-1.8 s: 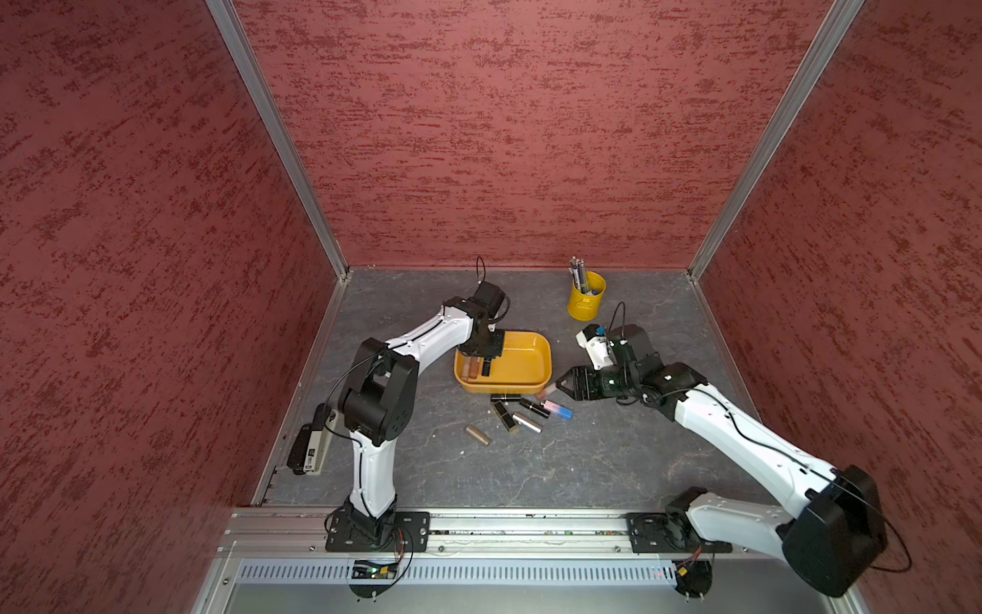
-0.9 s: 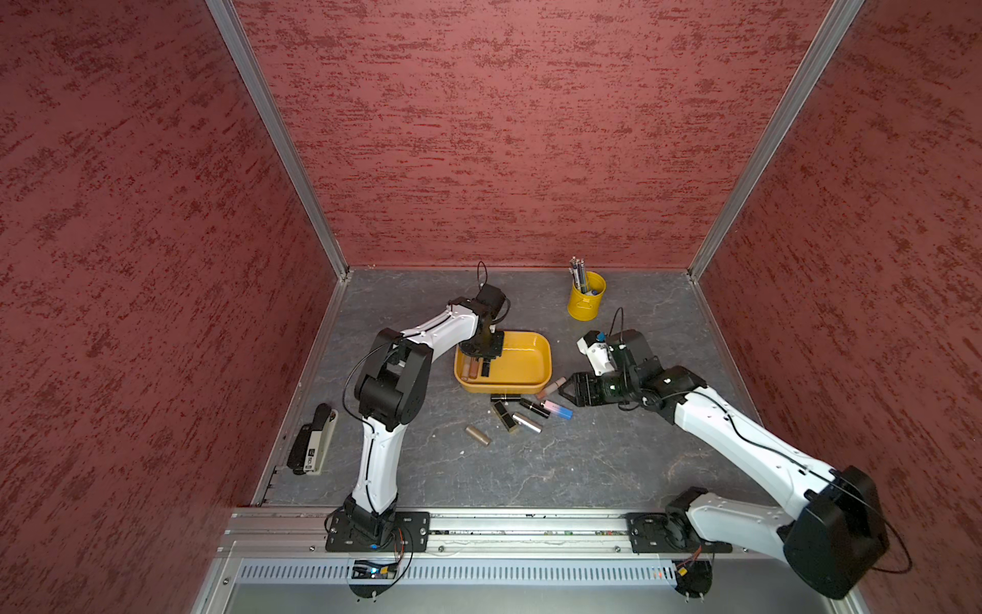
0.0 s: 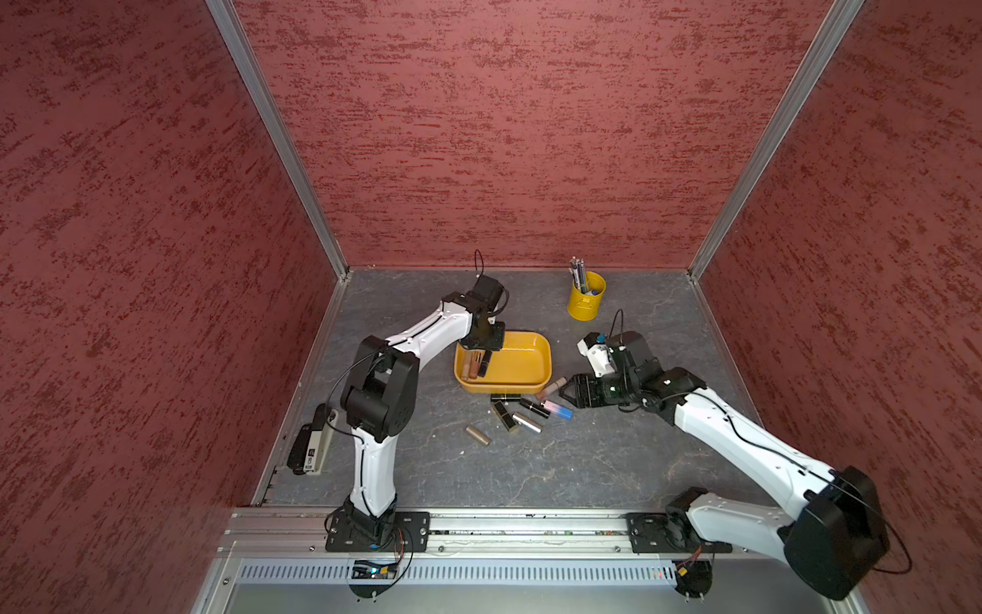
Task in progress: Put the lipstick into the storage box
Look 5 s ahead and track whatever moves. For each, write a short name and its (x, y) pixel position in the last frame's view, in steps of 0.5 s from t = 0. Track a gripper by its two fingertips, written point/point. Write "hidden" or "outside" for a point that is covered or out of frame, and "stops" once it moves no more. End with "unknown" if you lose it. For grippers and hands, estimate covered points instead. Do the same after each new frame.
pink and blue lipstick: (558, 410) (558, 410) (558, 410) (558, 410) (558, 410) hidden hidden hidden hidden (532, 378) (530, 372)
robot's left gripper: (486, 343)/(498, 344) (495, 340)/(511, 339) (504, 358)/(518, 357) (500, 360)/(512, 359) (497, 360)/(510, 359) (494, 361)/(506, 360) (492, 364)/(505, 362) (496, 364)/(508, 361) (514, 359)/(524, 357) (527, 358)/(535, 359) (530, 355)/(535, 356)
robot's right gripper: (559, 393)/(579, 391) (560, 399)/(580, 397) (557, 418)/(578, 415) (552, 416)/(573, 411) (551, 416)/(569, 410) (552, 417)/(566, 412) (557, 423)/(564, 419) (564, 415)/(571, 413) (544, 397)/(549, 395) (527, 375)/(530, 374) (526, 369)/(528, 368)

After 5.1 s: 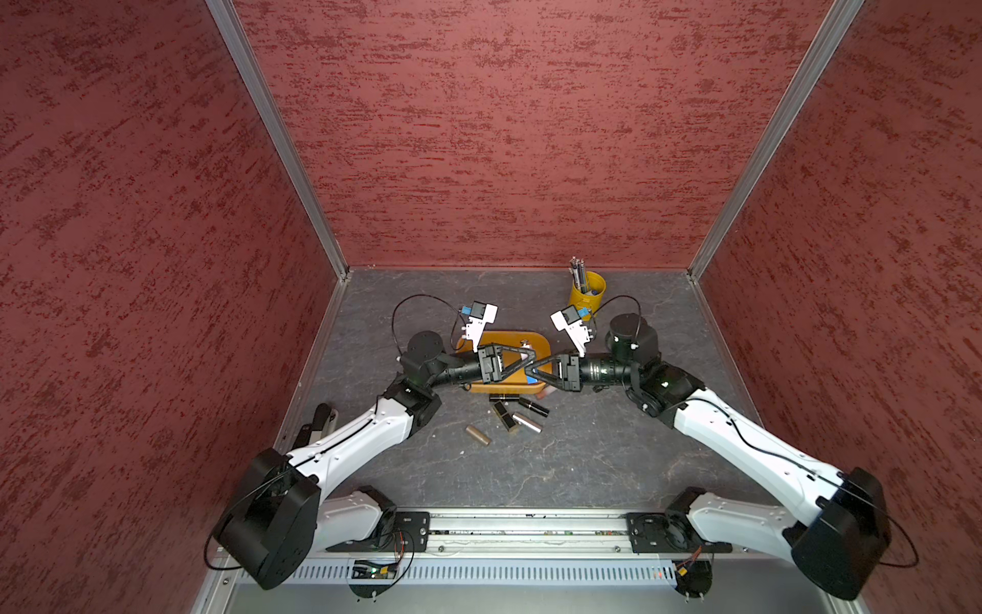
pink and blue lipstick: (529, 370) (529, 369) (523, 356) (505, 350) (496, 361) stops
robot's left gripper: (531, 353)/(534, 354) (533, 352)/(534, 353) (525, 338)/(529, 337) (503, 340)/(511, 339) (494, 352)/(502, 353) (494, 356)/(502, 357) (491, 357)/(498, 358) (489, 357)/(500, 358) (491, 341)/(504, 340) (451, 378)/(464, 374) (425, 398)/(440, 392)
robot's right gripper: (526, 370)/(528, 368) (524, 372)/(529, 369) (541, 368)/(550, 364) (567, 379)/(587, 378) (571, 384)/(592, 384) (571, 385)/(592, 384) (571, 385)/(592, 384) (571, 388)/(592, 387) (566, 392)/(586, 391) (517, 419)/(537, 412) (470, 445)/(488, 431)

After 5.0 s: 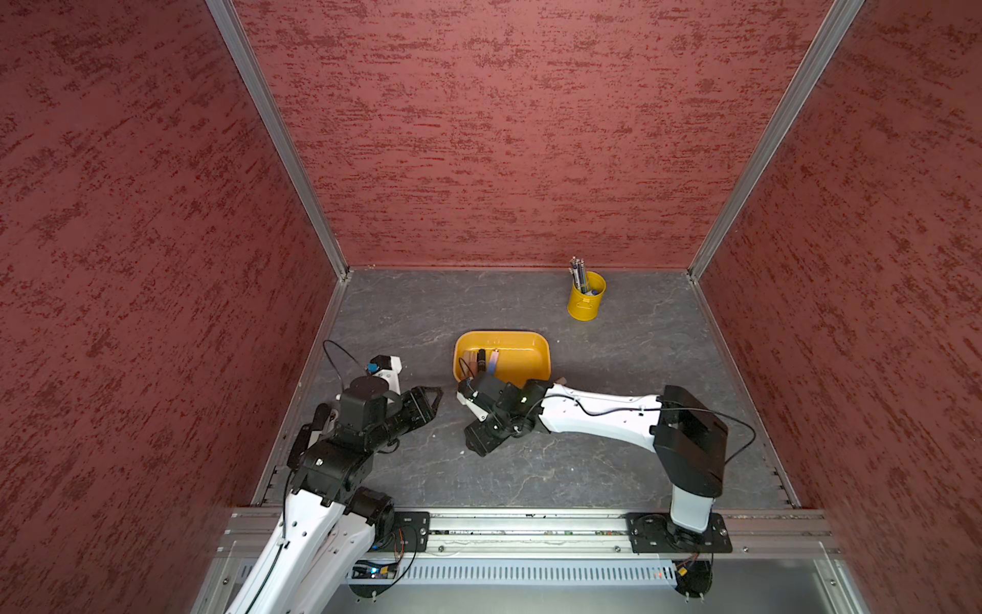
robot's left gripper: (427, 398)/(441, 391) (420, 404)/(435, 397) (419, 407)/(436, 398) (414, 408)/(432, 397) (412, 402)/(430, 391) (426, 380)/(446, 370) (456, 378)/(475, 368) (464, 397)/(485, 386) stops
robot's right gripper: (470, 444)/(488, 430) (473, 446)/(488, 432) (475, 443)/(486, 433) (478, 439)/(485, 433) (473, 432)/(479, 426) (486, 387)/(493, 383) (505, 362)/(512, 361) (508, 362)/(515, 363) (503, 357)/(509, 358) stops

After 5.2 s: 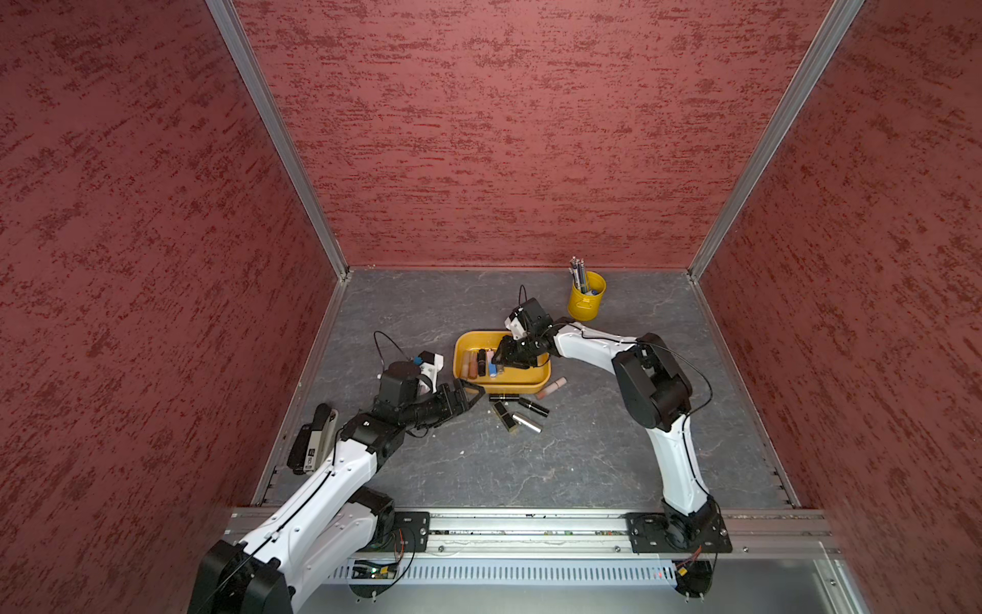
pink lip gloss tube: (551, 388) (551, 388) (551, 388) hidden (551, 388) (551, 388) (551, 388) (551, 388) (552, 392) (557, 395) (578, 383)
robot's left gripper: (462, 403)/(484, 391) (461, 406)/(483, 394) (467, 408)/(492, 398) (466, 407)/(494, 397) (468, 413)/(497, 403) (486, 410)/(520, 410) (478, 408)/(513, 409) (472, 409)/(508, 409) (471, 410)/(506, 410) (475, 409)/(509, 409) (514, 404)/(541, 406)
robot's right gripper: (494, 360)/(505, 362) (491, 357)/(501, 361) (502, 334)/(514, 336) (532, 397)/(548, 395) (563, 391)/(586, 392) (563, 371)/(585, 381) (564, 374)/(582, 388) (558, 376)/(573, 390) (561, 380)/(568, 387) (564, 382)/(569, 387) (589, 369)/(594, 374)

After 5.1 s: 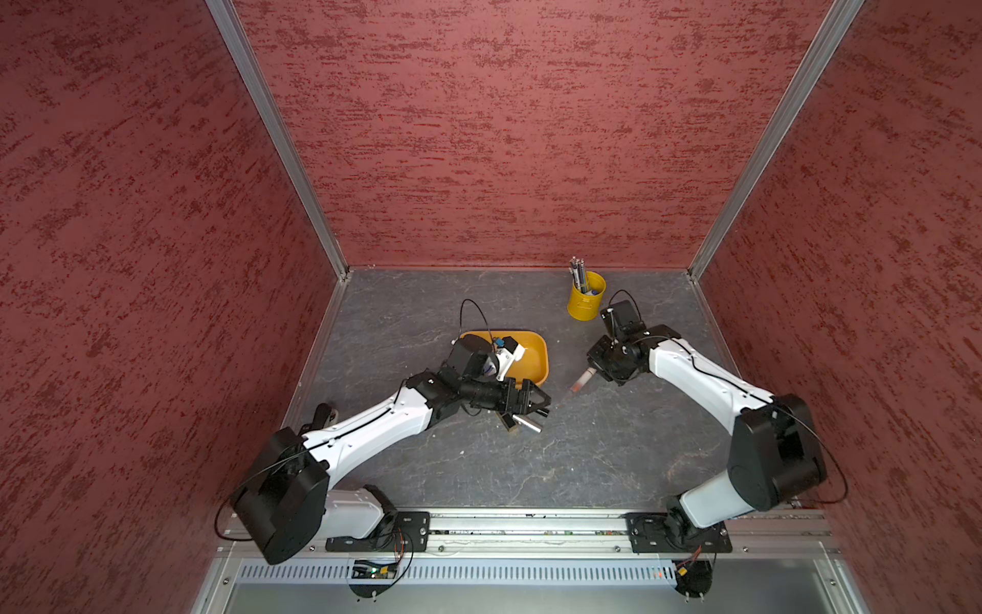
pink lip gloss tube: (583, 379) (580, 375) (576, 375) (572, 377) (569, 376) (568, 371) (514, 367) stops
robot's left gripper: (524, 399)/(549, 402) (558, 382)/(578, 385) (567, 384)/(583, 387) (570, 379)/(581, 381) (573, 379)/(577, 380) (570, 376)/(574, 377) (516, 366)/(523, 366) (505, 365)/(512, 365) (503, 367)/(509, 367) (502, 366)/(513, 366) (504, 363)/(517, 364)
robot's right gripper: (591, 365)/(596, 370) (584, 356)/(589, 360) (579, 356)/(584, 360) (575, 357)/(580, 361) (573, 357)/(579, 361) (576, 342)/(594, 355) (577, 339)/(597, 349) (576, 347)/(595, 356) (574, 353)/(593, 361) (575, 355)/(594, 362) (567, 364)/(586, 369)

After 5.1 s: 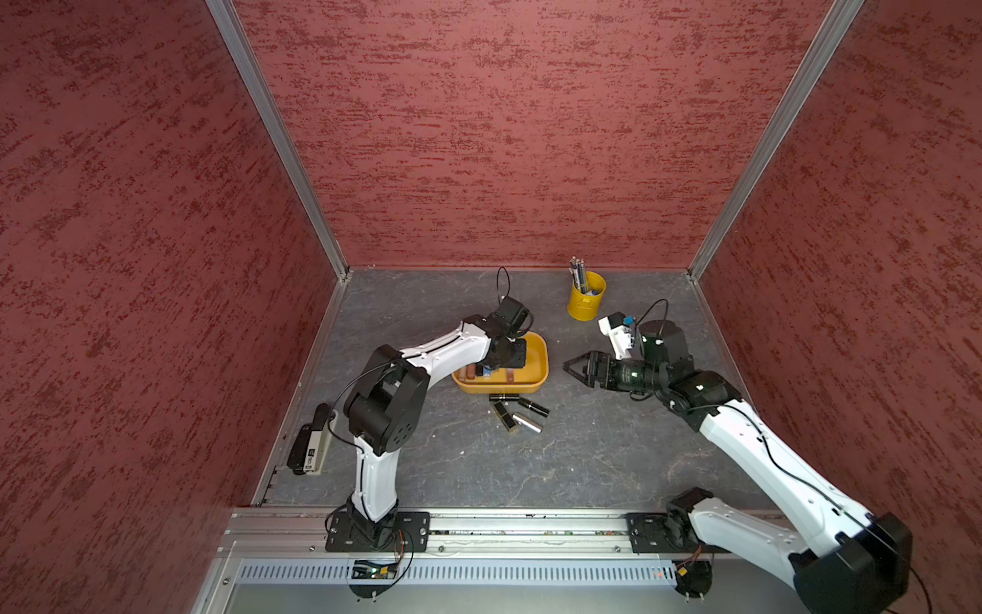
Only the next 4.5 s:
silver lipstick: (526, 422) (526, 422) (526, 422) (526, 422) (526, 422) hidden hidden hidden (520, 404) (520, 375)
robot's left gripper: (507, 359)/(520, 360) (500, 352)/(516, 352) (474, 381)/(493, 379) (471, 404)/(488, 400) (471, 402)/(488, 398) (469, 401)/(487, 396) (468, 400)/(486, 395) (468, 400)/(486, 395) (474, 394)/(491, 389) (481, 383)/(497, 380)
robot's right gripper: (563, 367)/(582, 371) (542, 388)/(561, 386) (525, 403)/(547, 396) (529, 433)/(548, 422) (525, 431)/(540, 421) (527, 432)/(538, 424) (528, 430)/(535, 425) (527, 429)/(534, 424) (521, 415)/(528, 411) (522, 392)/(529, 389)

